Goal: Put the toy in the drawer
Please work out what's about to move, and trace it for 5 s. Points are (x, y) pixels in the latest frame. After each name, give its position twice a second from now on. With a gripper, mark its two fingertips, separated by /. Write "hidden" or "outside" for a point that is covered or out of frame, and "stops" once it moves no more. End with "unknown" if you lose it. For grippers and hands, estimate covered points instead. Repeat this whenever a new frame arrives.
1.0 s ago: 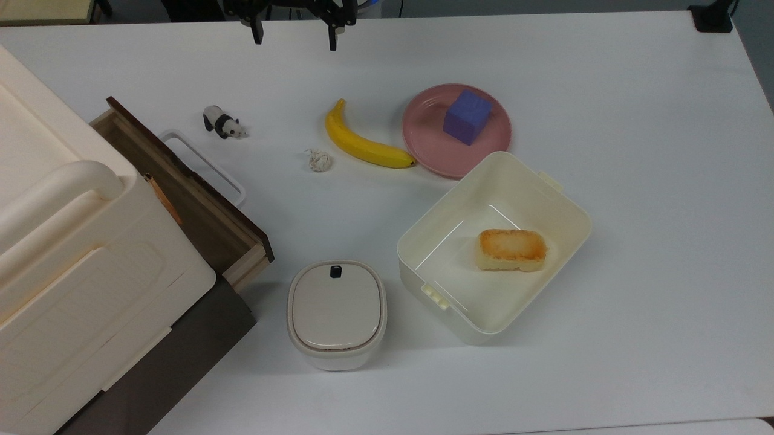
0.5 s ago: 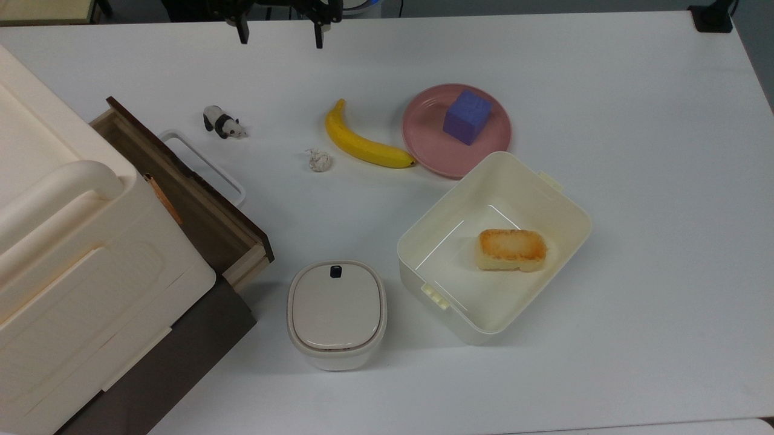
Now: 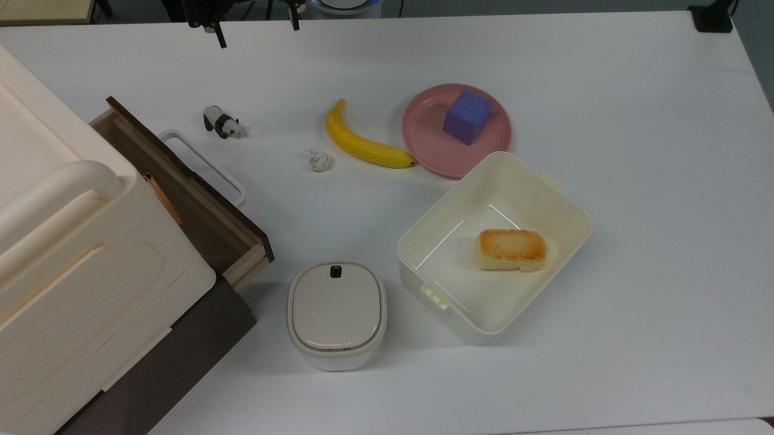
toy panda: (223, 122) (223, 122) (223, 122) (223, 122) (223, 122) (222, 122) (222, 121) (230, 107) (210, 100) (152, 110) (113, 121)
gripper: (225, 43)/(292, 28) (216, 58)/(272, 31) (218, 80)/(266, 52) (207, 114)/(252, 88) (192, 126)/(233, 101) (196, 132)/(231, 107) (204, 127)/(222, 118) (212, 113)/(235, 107) (205, 101)/(233, 102) (142, 120)/(170, 128) (103, 135)/(128, 146)

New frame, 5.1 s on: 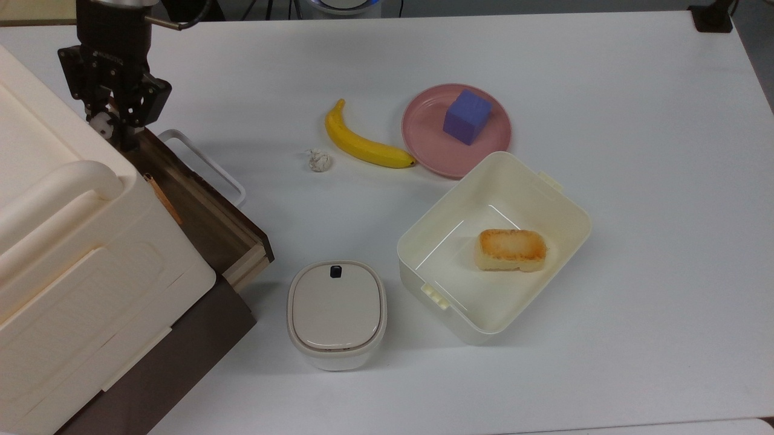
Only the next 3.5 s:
toy panda: (106, 124) (141, 163) stops
gripper: (101, 137)/(126, 149) (87, 126)/(136, 149) (83, 121)/(140, 148) (131, 86)/(190, 111) (202, 21)/(271, 33) (278, 20)/(348, 28) (280, 29)/(349, 35) (231, 42)/(299, 53)

